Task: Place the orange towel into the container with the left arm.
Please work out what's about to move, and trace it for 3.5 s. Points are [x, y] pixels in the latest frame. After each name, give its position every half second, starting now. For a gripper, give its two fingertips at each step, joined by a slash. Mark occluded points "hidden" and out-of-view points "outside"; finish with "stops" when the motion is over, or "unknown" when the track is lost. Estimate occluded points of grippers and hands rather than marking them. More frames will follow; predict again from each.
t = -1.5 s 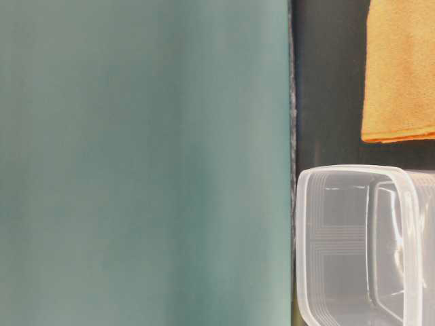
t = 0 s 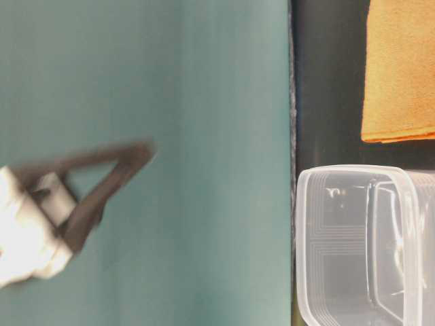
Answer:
orange towel: [406, 61] [406, 61] [406, 61] [407, 63] [354, 79] [158, 151] [223, 252] [258, 261]
black robot gripper: [152, 145]/[154, 151] [293, 84]/[294, 92] [434, 24]/[434, 33] [429, 27]/[430, 34] [350, 57]/[352, 65] [136, 149]/[137, 156] [200, 251]/[202, 258] [235, 262]/[237, 271]

